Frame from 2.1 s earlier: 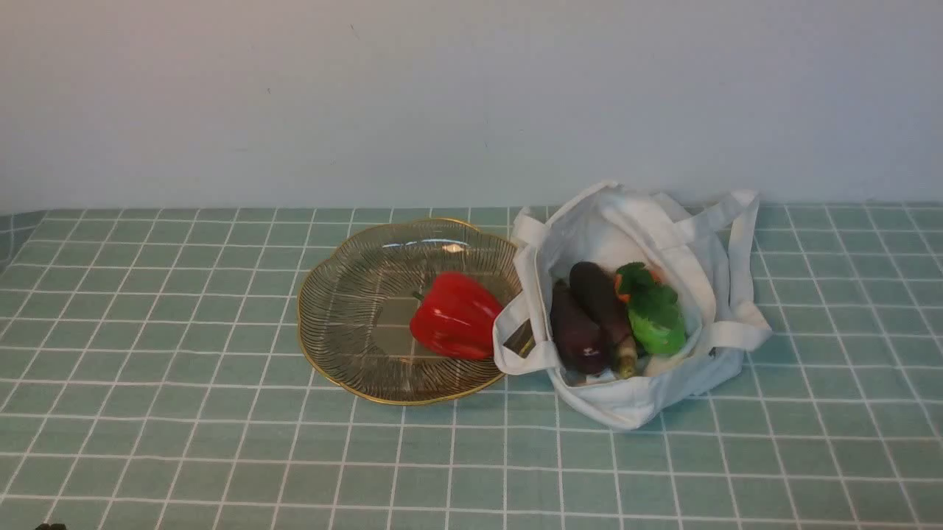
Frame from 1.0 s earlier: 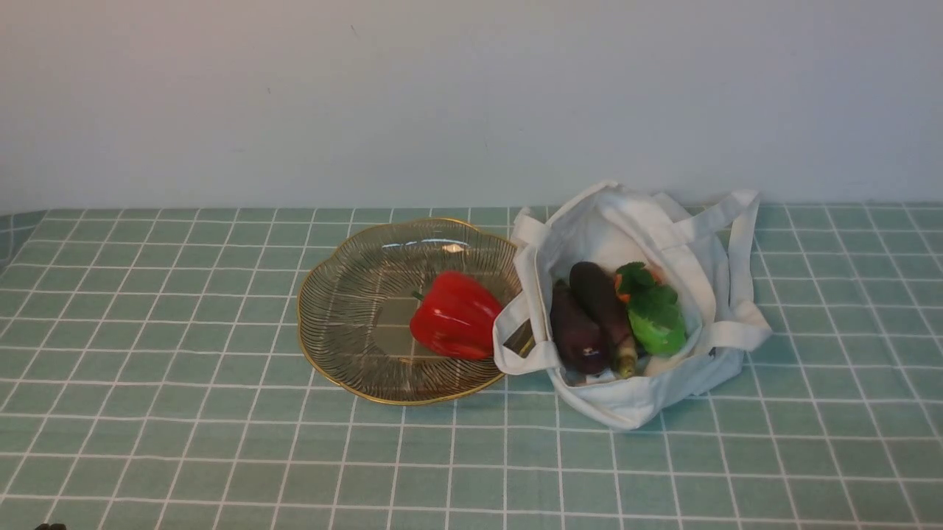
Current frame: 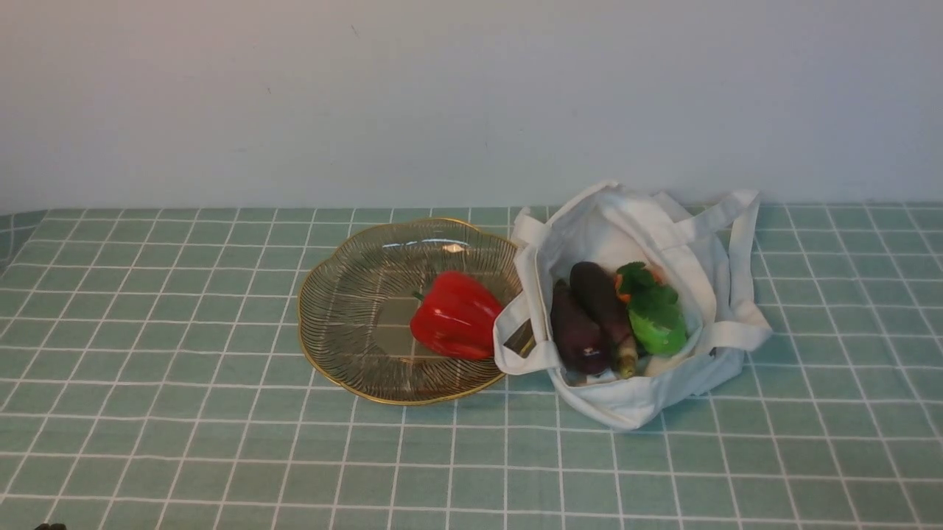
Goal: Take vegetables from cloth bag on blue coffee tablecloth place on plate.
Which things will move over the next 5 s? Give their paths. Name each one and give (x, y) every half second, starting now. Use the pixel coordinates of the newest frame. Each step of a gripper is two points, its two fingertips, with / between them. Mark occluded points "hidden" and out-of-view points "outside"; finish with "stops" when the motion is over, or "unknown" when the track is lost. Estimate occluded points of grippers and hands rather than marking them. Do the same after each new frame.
orange carrot with green leaves: (642, 278) (642, 278) (642, 278) (642, 278) (642, 278) (642, 278) (644, 275) (565, 205) (429, 277) (381, 339) (390, 336)
robot's right gripper: outside outside (778, 441)/(778, 441) (676, 256)/(694, 251) (606, 303)/(667, 288) (599, 285)/(657, 275) (622, 280)/(660, 273) (537, 154)/(579, 156) (389, 260)/(428, 257) (381, 250)/(454, 228) outside

